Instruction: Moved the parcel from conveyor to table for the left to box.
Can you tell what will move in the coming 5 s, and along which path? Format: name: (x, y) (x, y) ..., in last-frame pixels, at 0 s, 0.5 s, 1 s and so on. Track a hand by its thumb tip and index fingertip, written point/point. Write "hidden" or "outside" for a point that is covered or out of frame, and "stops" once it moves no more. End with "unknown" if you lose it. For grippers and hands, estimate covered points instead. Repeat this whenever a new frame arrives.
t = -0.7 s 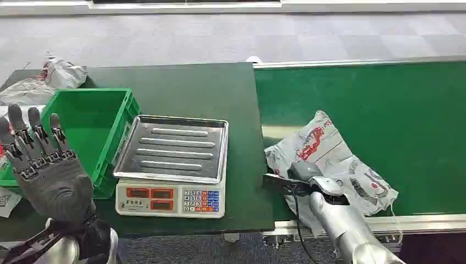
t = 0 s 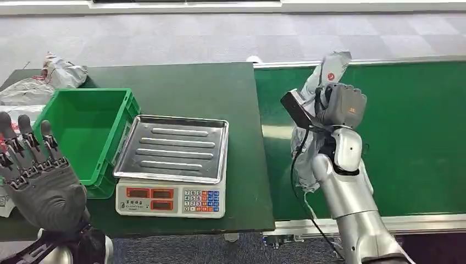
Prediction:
grey plastic mailer parcel: (323, 127) (263, 126) (203, 125) (198, 129) (197, 131) (197, 133) (202, 132) (189, 140) (170, 158) (171, 157) (172, 154)
left robot hand: (79, 191)/(46, 123) (104, 181)/(79, 116) (129, 171)/(112, 109) (133, 169)/(117, 110) (134, 169)/(117, 110) (46, 144)/(1, 165) outside outside outside outside outside
right robot hand: (318, 92)/(328, 88) (254, 81)/(259, 75) (190, 71)/(191, 62) (178, 83)/(179, 76) (176, 87)/(177, 79) (192, 101)/(194, 89) (199, 98)/(205, 71) (191, 79)/(204, 39) (200, 71)/(216, 33) outside outside

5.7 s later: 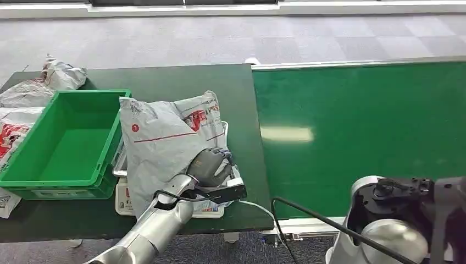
grey plastic mailer parcel: (174, 151) (162, 147) (130, 123) (110, 108) (126, 110) (106, 123) (77, 138) (61, 149) stops
left robot hand: (226, 169)/(229, 155) (200, 154)/(198, 140) (105, 108)/(94, 98) (112, 80)/(92, 77) (174, 76)/(163, 64) (136, 80)/(123, 69) (73, 85)/(55, 77) (31, 95)/(10, 87) (24, 106)/(2, 95) outside (45, 108)/(32, 85)
right robot hand: outside outside outside outside outside outside outside (465, 100)/(465, 147) (454, 94)/(465, 137) (399, 92)/(449, 105) (344, 93)/(425, 68)

